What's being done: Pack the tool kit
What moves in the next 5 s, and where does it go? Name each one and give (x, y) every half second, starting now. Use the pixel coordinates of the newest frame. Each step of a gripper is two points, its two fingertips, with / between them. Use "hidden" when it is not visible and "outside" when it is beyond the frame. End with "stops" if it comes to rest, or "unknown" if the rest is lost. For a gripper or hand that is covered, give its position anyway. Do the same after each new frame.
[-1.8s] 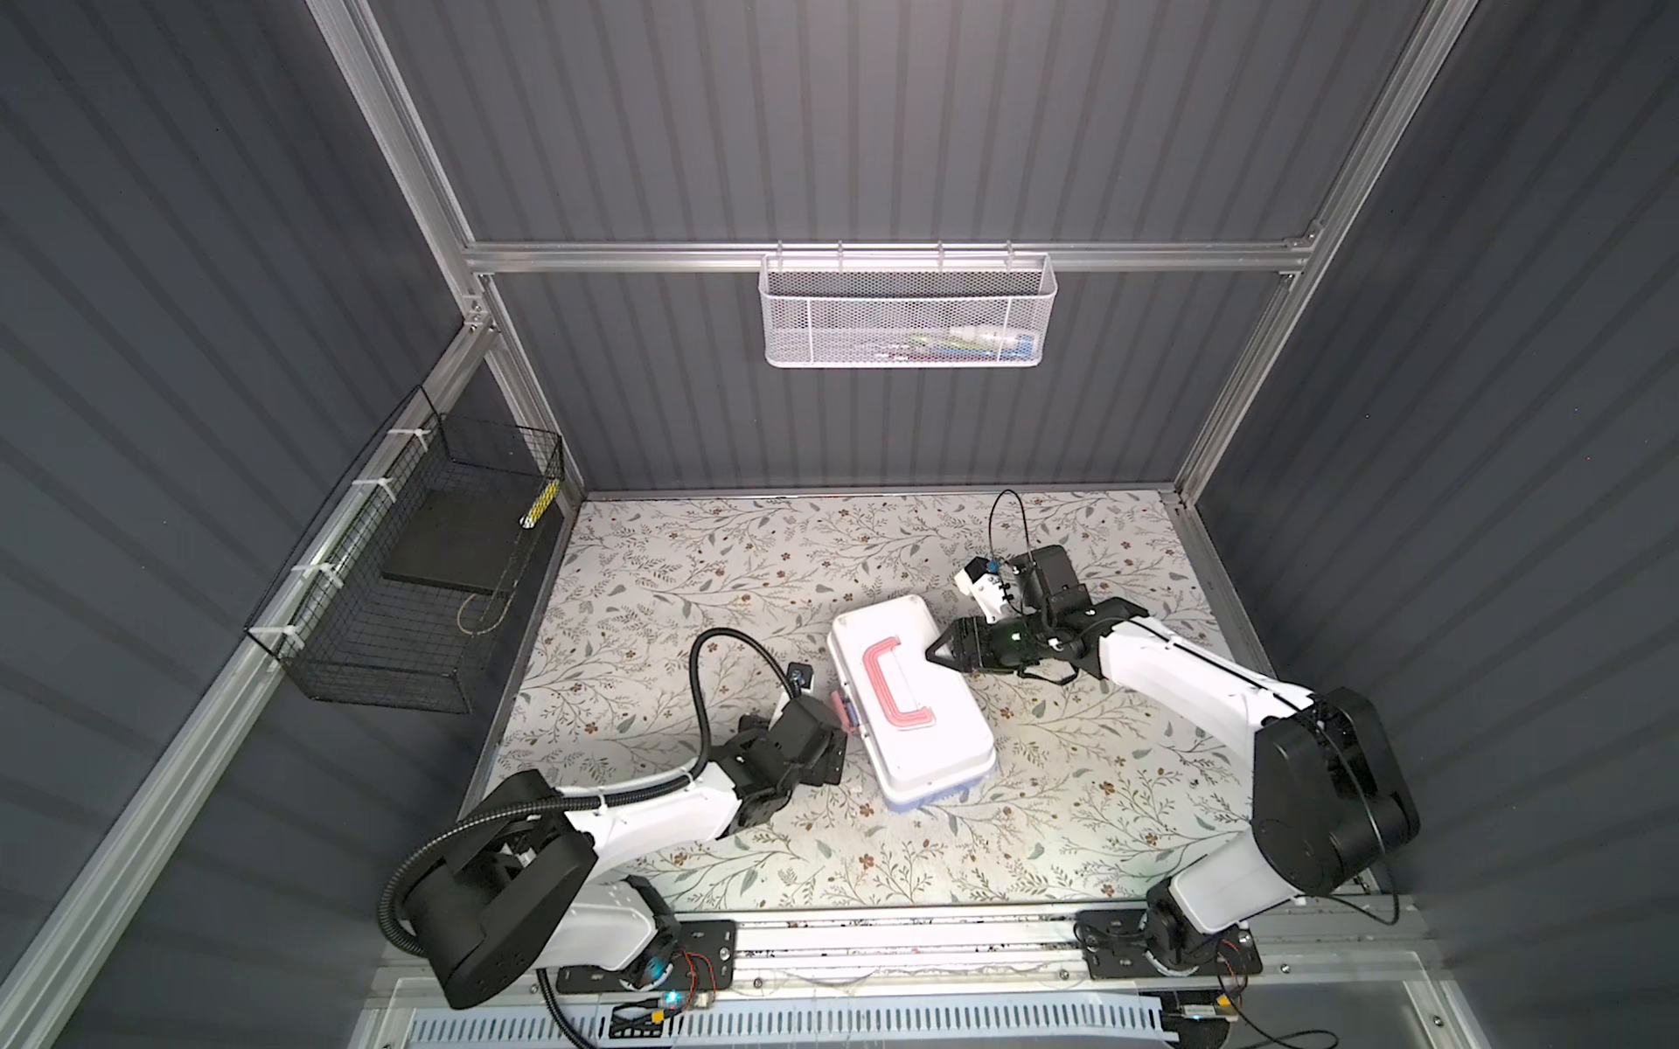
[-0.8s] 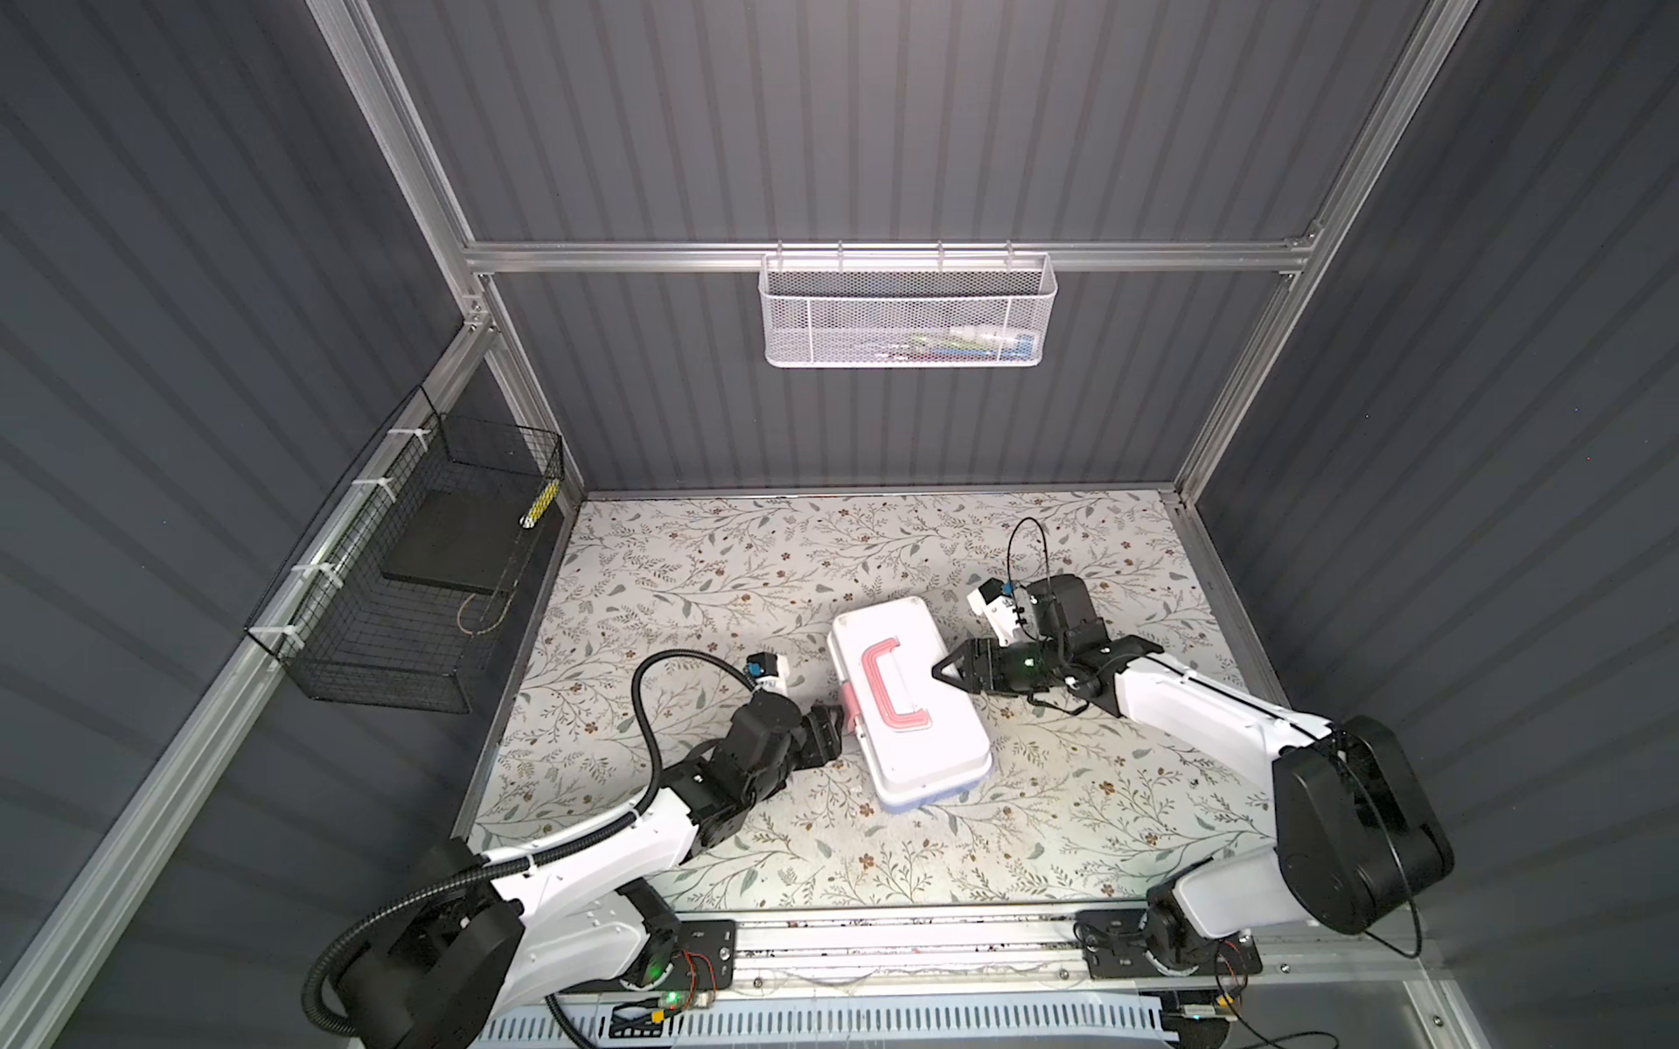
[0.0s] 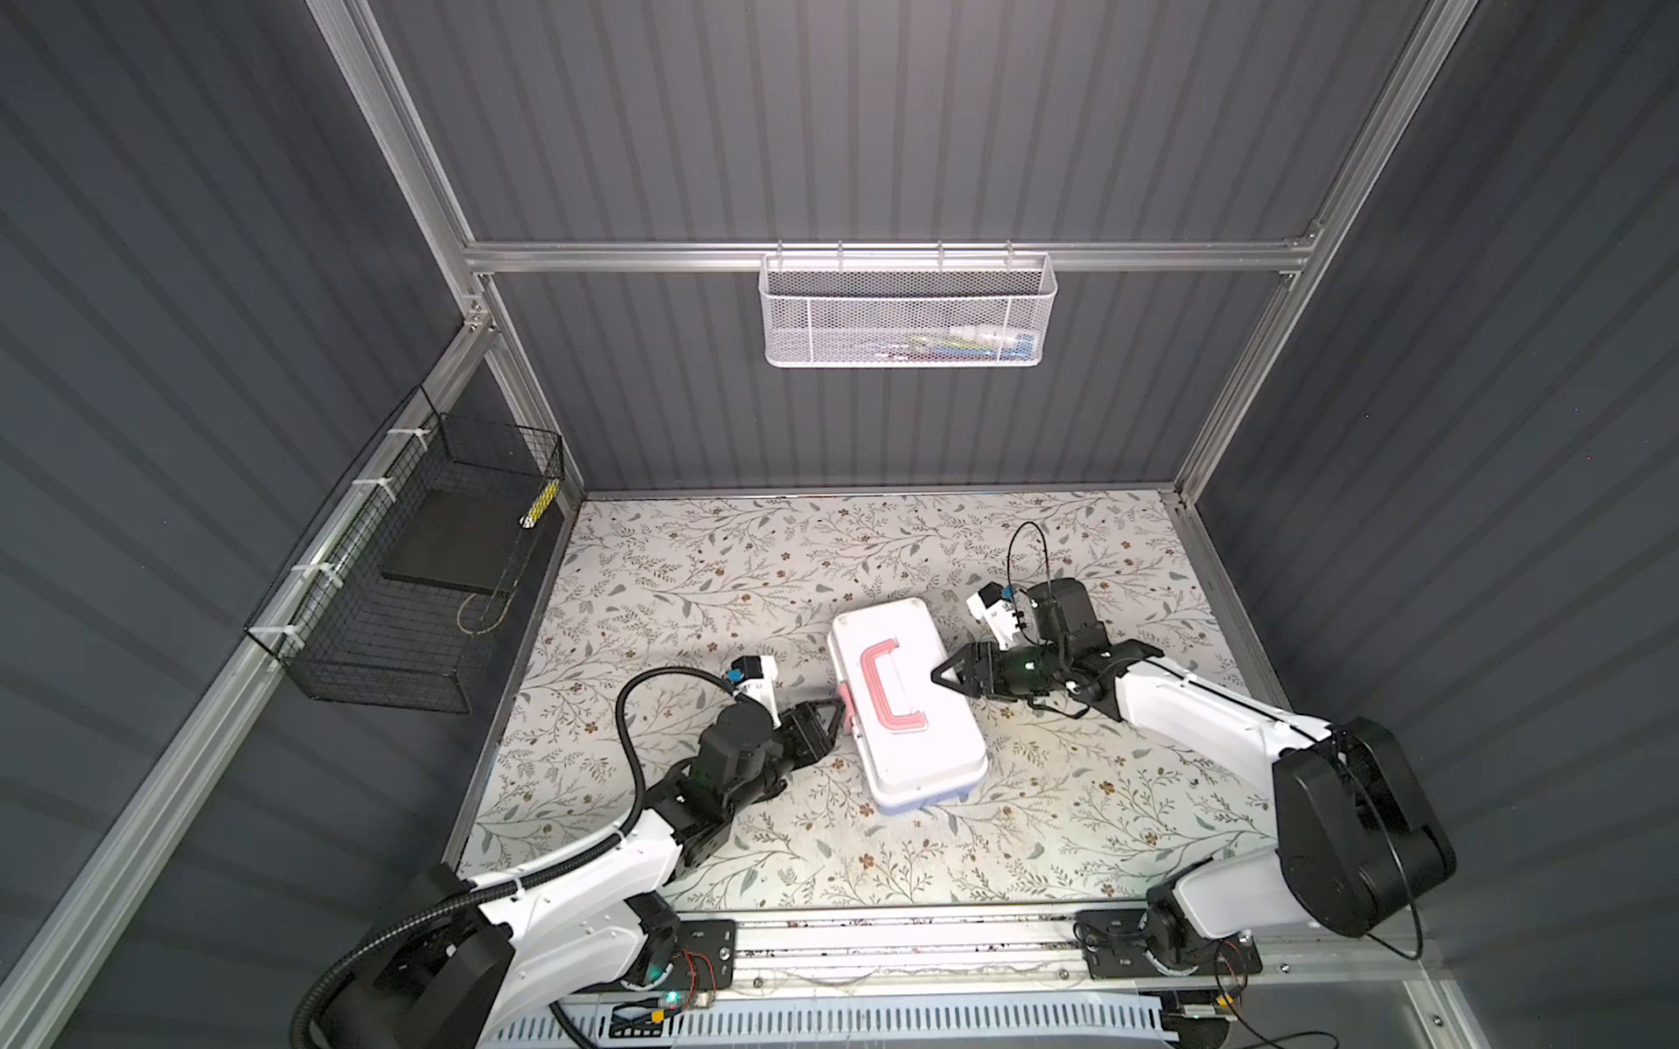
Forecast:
robot's left gripper: (819, 712)/(842, 703) (826, 716)/(840, 711) (829, 715)/(846, 709) (831, 716)/(843, 713) (834, 715)/(842, 713) (837, 717)/(842, 716) (842, 717)/(847, 716) (846, 716)/(849, 716) (840, 708)/(842, 707) (803, 725)/(803, 725) (822, 725)/(823, 725)

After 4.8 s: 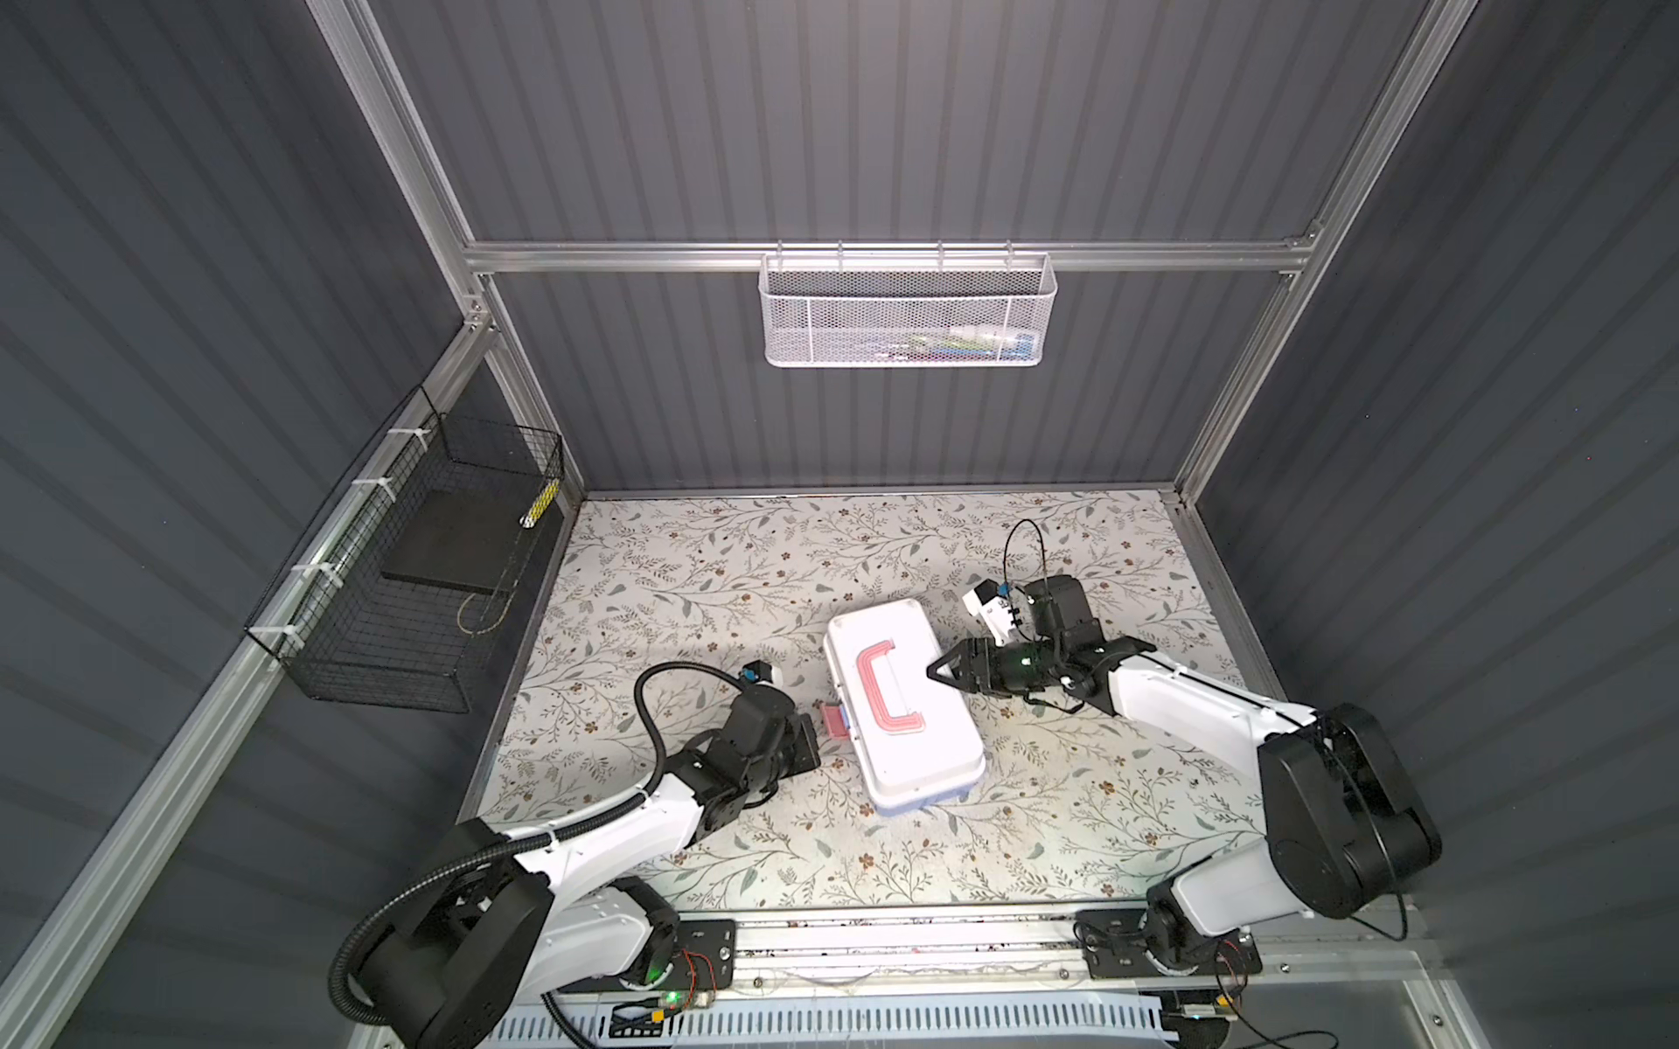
robot's left gripper: (813, 734)/(814, 734) (827, 719)/(829, 719) (836, 712)/(837, 712) (833, 709)/(842, 706) (829, 711)/(849, 707) (798, 748)/(808, 746) (807, 727)/(808, 727) (825, 724)/(827, 724) (849, 726)/(850, 725) (773, 735)/(831, 736) (787, 747)/(847, 762)

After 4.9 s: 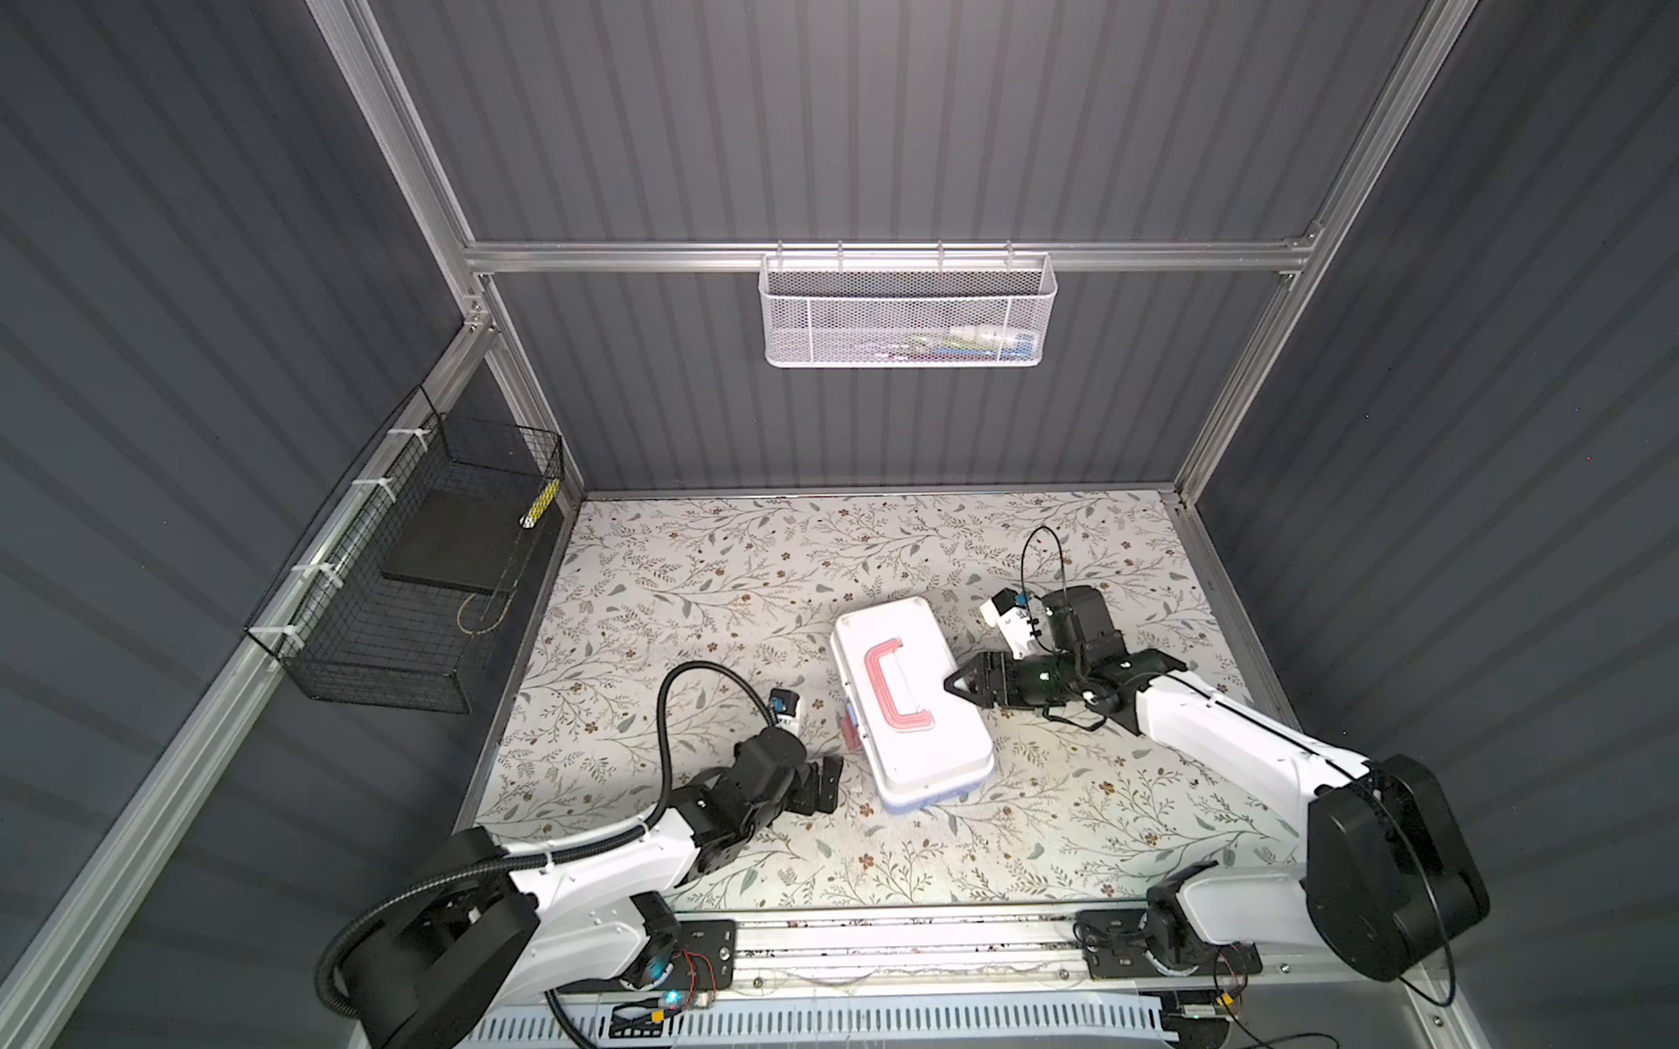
robot's left gripper: (780, 750)/(840, 762) (806, 733)/(864, 752) (780, 718)/(843, 730) (793, 709)/(843, 714) (806, 717)/(848, 714) (808, 714)/(845, 707) (817, 712)/(846, 700) (825, 705)/(845, 695) (830, 709)/(843, 703) (839, 713)/(847, 709) (847, 710)/(850, 709)

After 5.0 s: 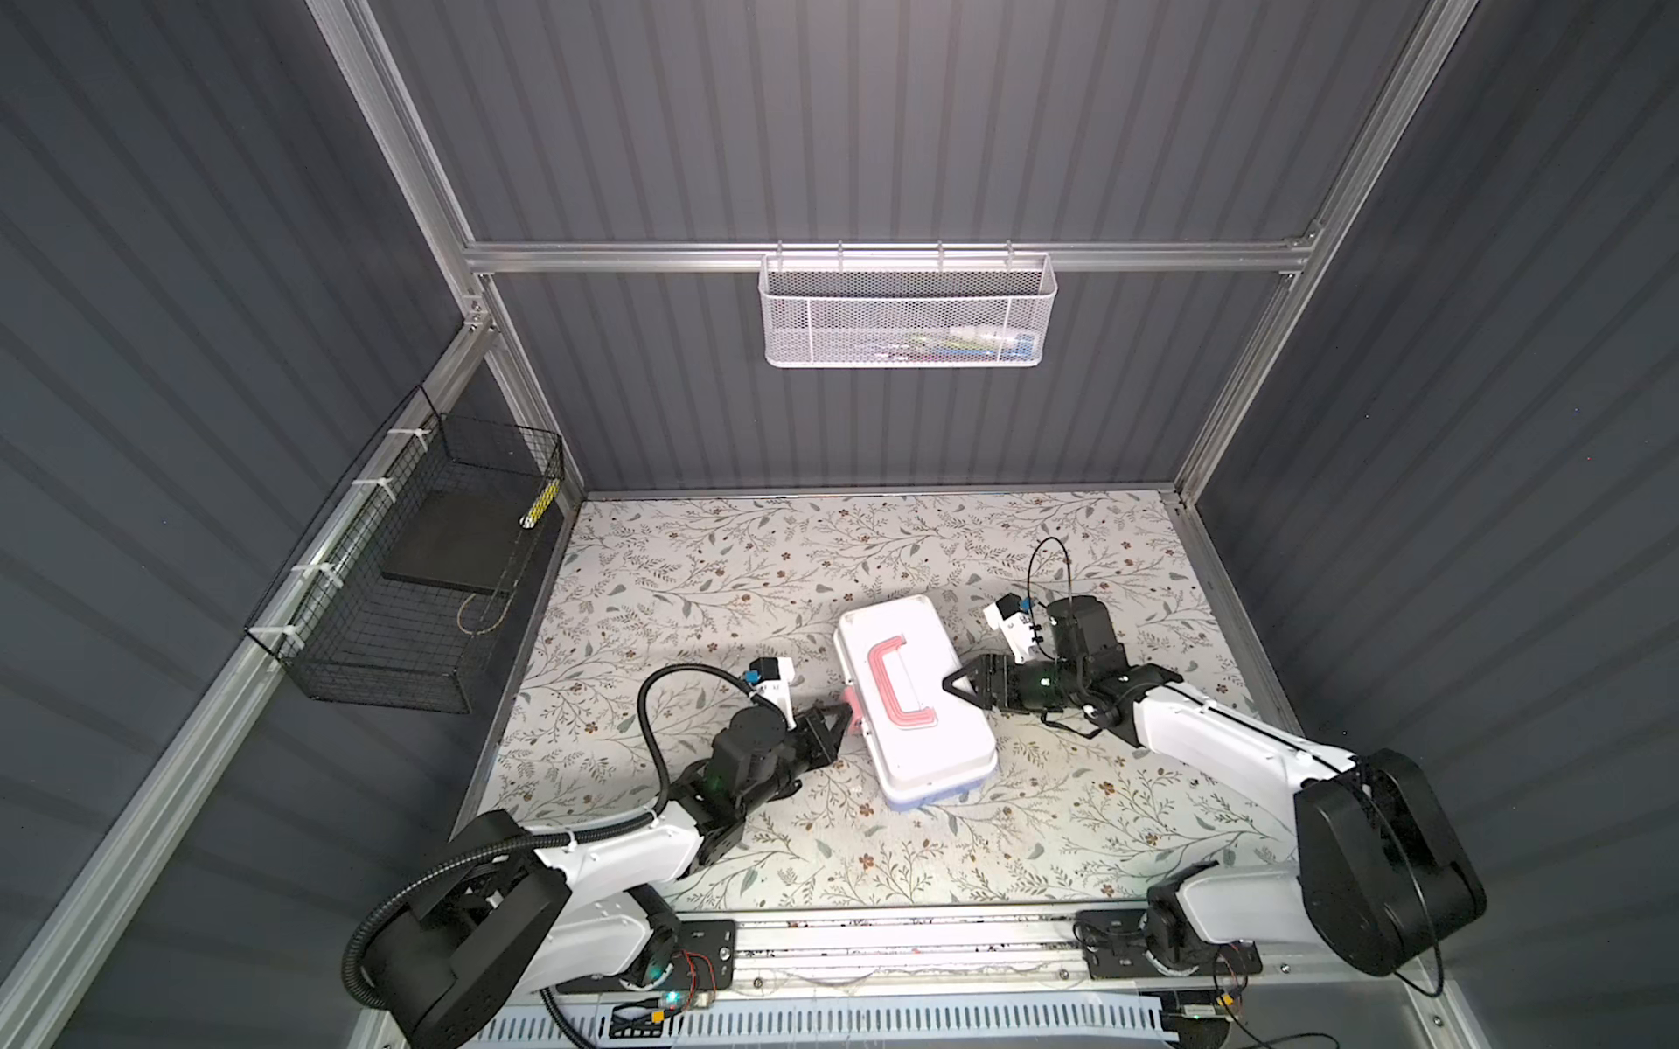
robot's left gripper: (847, 710)/(850, 709) (854, 710)/(855, 709) (858, 707)/(860, 707) (813, 710)/(815, 710) (828, 719)/(829, 719) (841, 710)/(842, 710) (844, 707)/(845, 707) (827, 707)/(828, 707) (847, 708)/(848, 708) (847, 712)/(848, 712) (842, 704)/(861, 700)

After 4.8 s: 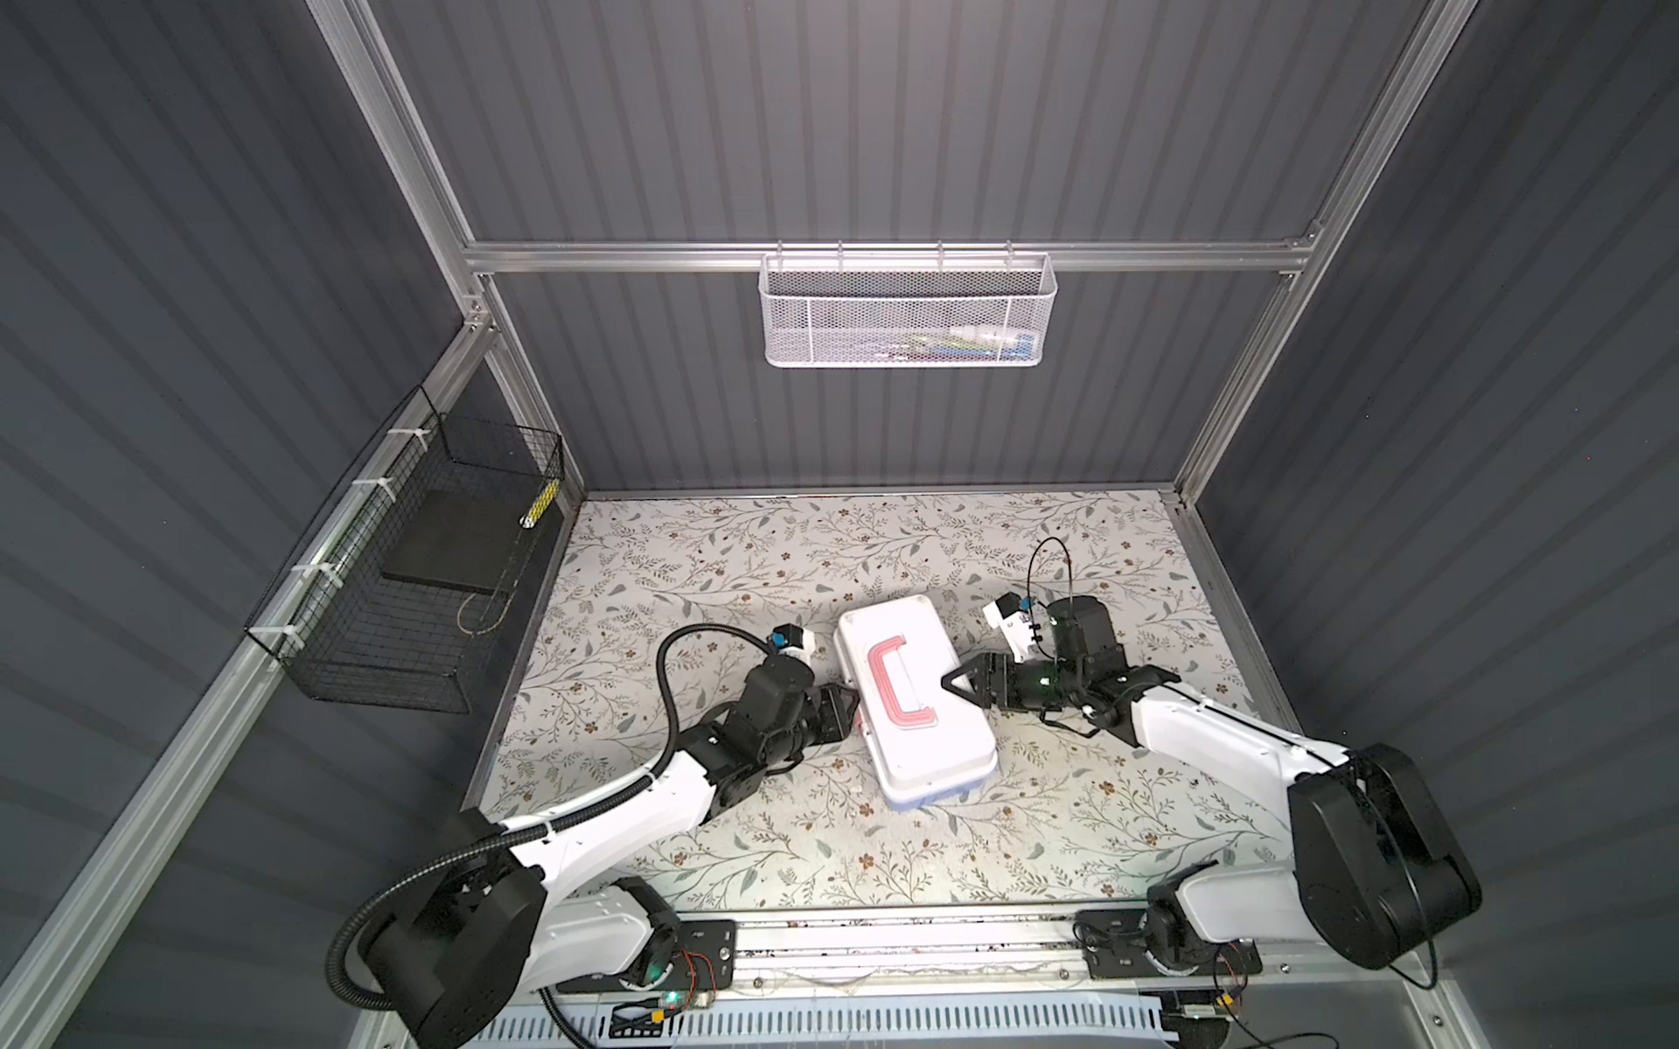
robot's left gripper: (839, 700)/(858, 696) (842, 704)/(857, 702) (837, 730)/(846, 728) (797, 723)/(853, 722) (806, 734)/(864, 753) (793, 715)/(853, 731) (784, 710)/(845, 722) (812, 700)/(847, 700) (833, 719)/(852, 713) (855, 708)/(860, 705) (854, 686)/(864, 682)

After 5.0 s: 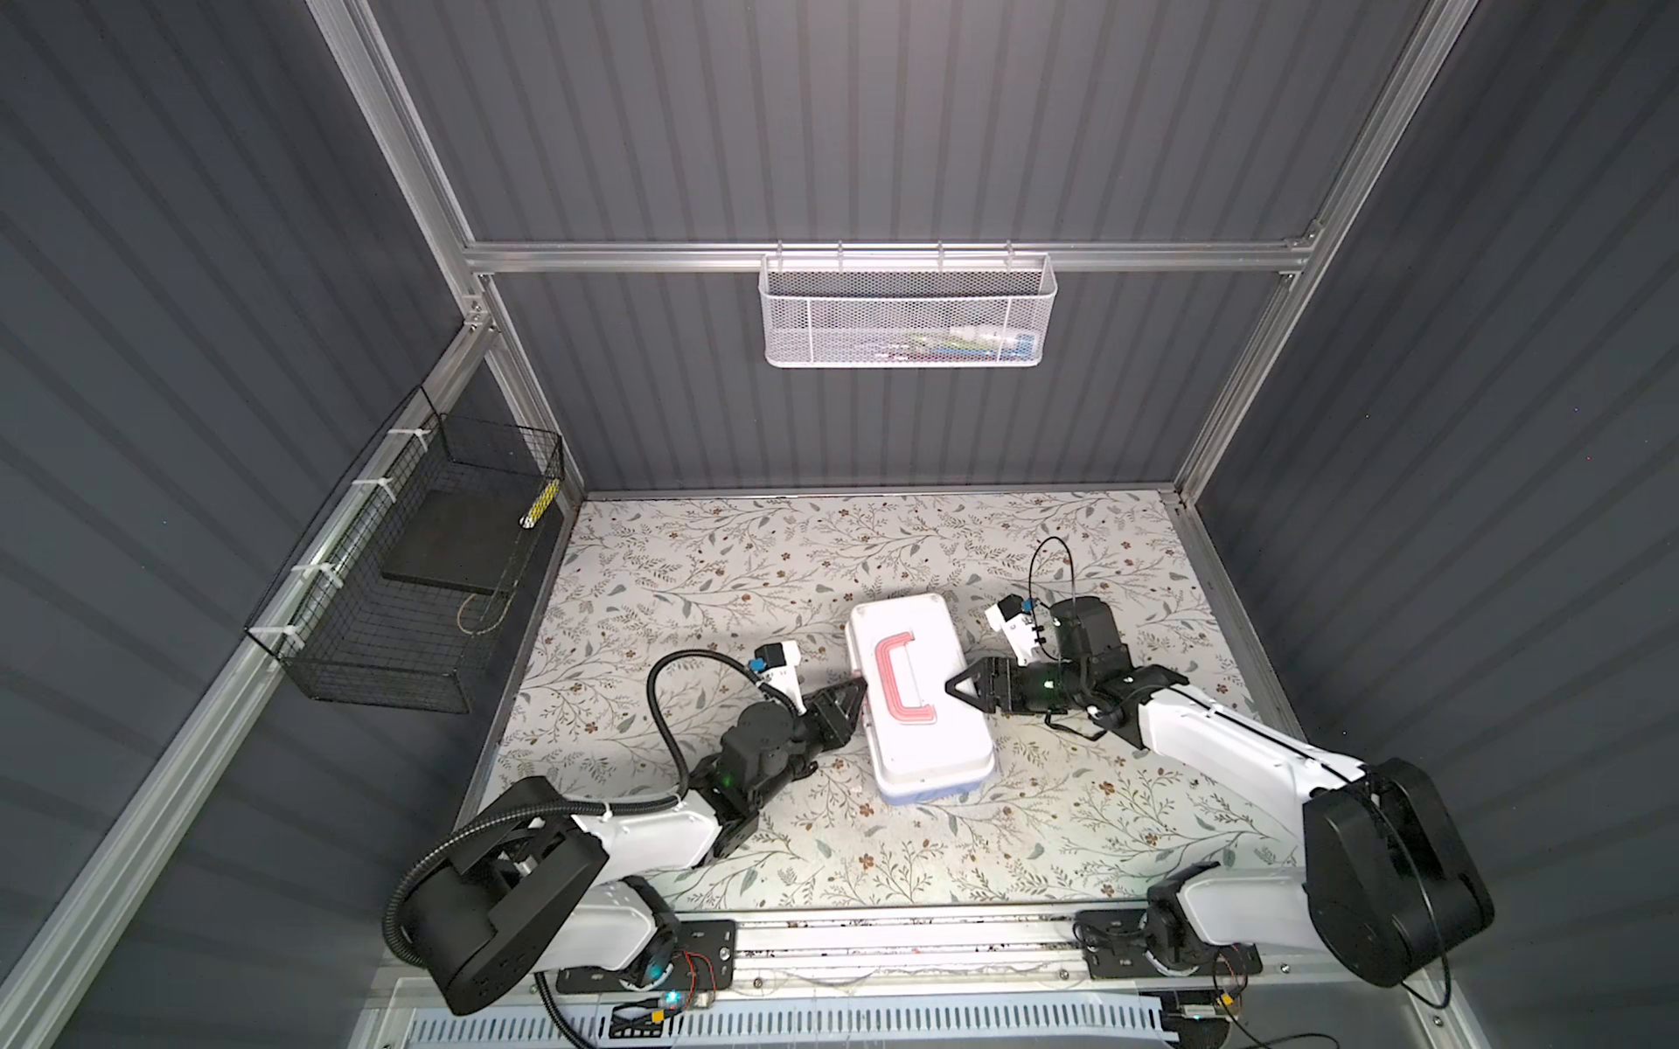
robot's left gripper: (854, 686)/(864, 682) (863, 682)/(871, 680) (807, 731)/(836, 728) (854, 754)/(874, 758) (851, 751)/(894, 765) (831, 740)/(889, 761) (810, 727)/(863, 739) (810, 735)/(856, 745) (799, 739)/(858, 756) (815, 741)/(874, 770) (788, 722)/(852, 742)
robot's right gripper: (947, 688)/(970, 690) (947, 688)/(971, 691) (944, 674)/(970, 676) (939, 660)/(966, 661) (938, 658)/(965, 656) (939, 659)/(966, 658) (938, 672)/(964, 672) stops

